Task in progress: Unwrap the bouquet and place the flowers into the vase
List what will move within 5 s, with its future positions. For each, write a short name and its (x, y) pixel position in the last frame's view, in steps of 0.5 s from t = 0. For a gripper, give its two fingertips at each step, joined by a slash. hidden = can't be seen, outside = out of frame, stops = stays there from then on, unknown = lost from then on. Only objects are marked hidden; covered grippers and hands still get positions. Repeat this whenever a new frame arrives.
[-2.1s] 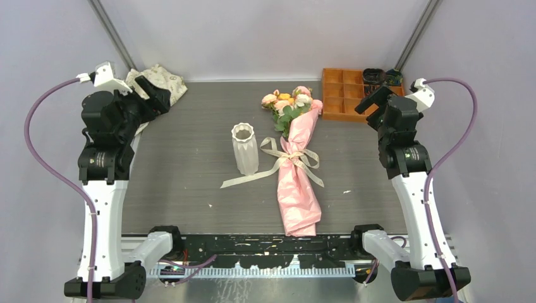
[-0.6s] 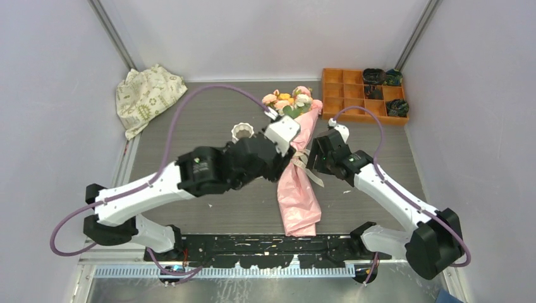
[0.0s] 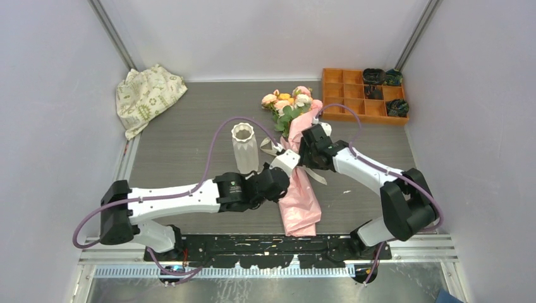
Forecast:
cream ribbon: (281, 162) (281, 162) (281, 162) (281, 162) (280, 161) (279, 161) (292, 153) (311, 152) (320, 153) (318, 155) (315, 156)
robot's left gripper: (278, 181)/(280, 183) (284, 186)/(286, 187) (290, 192)/(291, 193) (291, 192)/(292, 192) (291, 192)/(292, 193) (293, 193)/(294, 193) (300, 189)/(300, 190) (301, 188)/(302, 189) (284, 170)/(291, 173) (266, 169)/(275, 173) (245, 173)/(255, 176)
robot's right gripper: (300, 163)/(314, 165) (293, 160)/(307, 162) (296, 162)/(310, 165) (300, 173)/(310, 175) (302, 166)/(309, 167) (314, 158)/(314, 158) (349, 126)/(350, 126) (399, 127)/(400, 127) (406, 129)/(421, 139) (323, 151)/(340, 156) (296, 160)/(310, 162)

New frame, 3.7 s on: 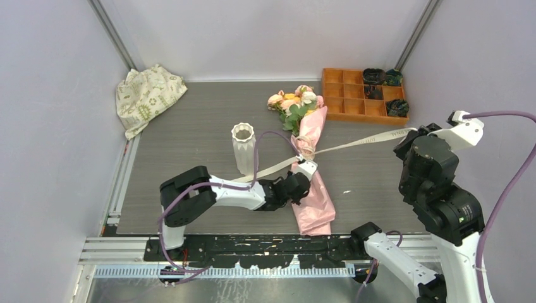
cream ribbon: (322, 152) (319, 154) (317, 155) (314, 157) (312, 158) (309, 160) (307, 161) (304, 163) (302, 164) (300, 166) (297, 167)
robot's left gripper: (299, 188)/(300, 188) (275, 159)/(285, 163) (255, 168)/(265, 172) (243, 173)/(253, 176) (229, 171)/(239, 173) (221, 174)/(232, 176) (222, 175)/(233, 177) (230, 175)/(241, 179) (227, 174)/(238, 177) (222, 174)/(233, 177) (218, 174)/(229, 177)
robot's right gripper: (412, 131)/(413, 131) (370, 133)/(390, 143) (309, 154)/(324, 158) (293, 163)/(306, 165) (294, 157)/(303, 158) (297, 152)/(298, 152) (305, 138)/(305, 138) (306, 152)/(316, 154) (289, 154)/(298, 155) (281, 162)/(291, 164) (282, 165)/(292, 166)

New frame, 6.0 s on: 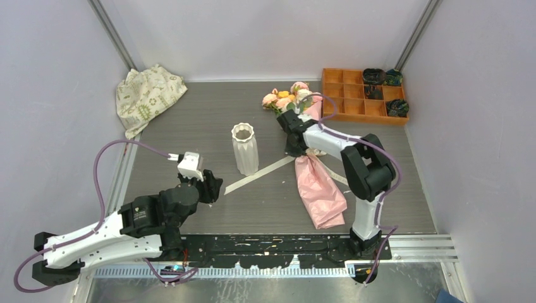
pink-wrapped flower bouquet: (306, 155) (303, 158) (301, 160) (298, 163) (296, 166) (293, 169) (291, 172) (288, 175) stops
cream ribbon: (292, 170) (293, 172) (294, 175) (294, 177) (295, 179) (296, 182) (296, 184) (297, 186) (298, 189) stops
robot's left gripper: (210, 176)/(222, 178) (220, 177)/(232, 180) (238, 169)/(251, 174) (281, 167)/(294, 175) (301, 161)/(315, 170) (316, 150)/(327, 156) (283, 177)/(294, 182) (276, 185)/(286, 191) (251, 200)/(262, 204) (256, 188)/(267, 193) (272, 180)/(283, 185)
robot's right gripper: (294, 154)/(294, 155) (312, 140)/(323, 143) (324, 168)/(334, 171) (329, 168)/(340, 172) (353, 148)/(365, 155) (353, 150)/(364, 157) (332, 154)/(342, 160) (298, 167)/(310, 170) (282, 172)/(293, 175) (289, 167)/(289, 167) (311, 147)/(321, 150)

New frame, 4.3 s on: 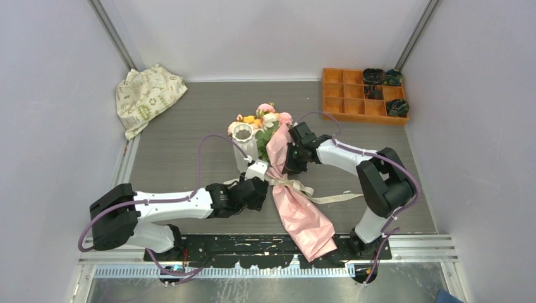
pink-wrapped flower bouquet: (284, 179) (286, 179) (288, 178) (290, 178) (292, 177) (293, 177) (295, 177) (297, 176) (299, 176) stops
cream ribbon: (298, 190) (301, 190) (303, 189) (306, 189) (308, 189) (311, 189) (313, 188) (316, 188) (318, 188) (321, 188) (323, 187)
robot's left gripper: (252, 192)/(263, 197) (270, 180)/(281, 186) (270, 178)/(281, 183) (263, 177)/(274, 183) (258, 178)/(270, 184) (256, 177)/(268, 182) (254, 177)/(267, 183) (253, 178)/(266, 183) (251, 177)/(264, 182) (248, 177)/(261, 182) (252, 179)/(264, 184)
robot's right gripper: (284, 172)/(286, 173) (312, 151)/(317, 152) (313, 145)/(325, 147) (309, 161)/(321, 161) (310, 156)/(320, 156) (312, 148)/(313, 148) (305, 128)/(310, 128) (298, 153)/(305, 152) (295, 153)/(302, 153) (298, 151)/(298, 151) (348, 125)/(348, 125)

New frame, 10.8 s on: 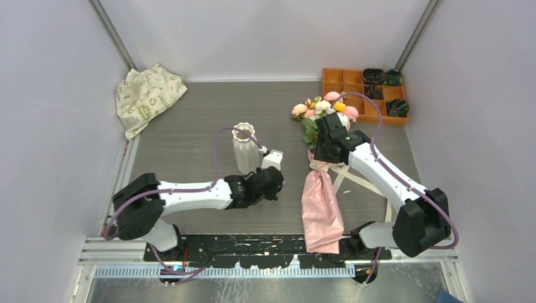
pink-wrapped flower bouquet: (325, 170) (324, 169) (322, 167) (321, 166) (320, 165) (319, 163) (317, 162) (316, 161) (315, 159) stops
cream ribbon: (353, 184) (352, 183) (351, 182) (350, 181) (349, 179) (348, 178) (347, 177) (345, 176) (344, 175) stops
robot's left gripper: (276, 186)/(276, 187) (282, 188)/(283, 188) (278, 189)/(279, 189) (288, 201)/(289, 202) (290, 201)/(291, 201) (281, 199)/(282, 200) (268, 201)/(269, 202) (268, 199)/(269, 200) stops
robot's right gripper: (319, 157)/(327, 159) (313, 183)/(317, 184) (290, 174)/(296, 174) (304, 164)/(311, 164) (294, 165)/(300, 166) (296, 160)/(303, 161) (294, 157)/(301, 157) (290, 159)/(297, 159) (295, 159)/(295, 159) (302, 152)/(302, 152) (315, 142)/(318, 142)

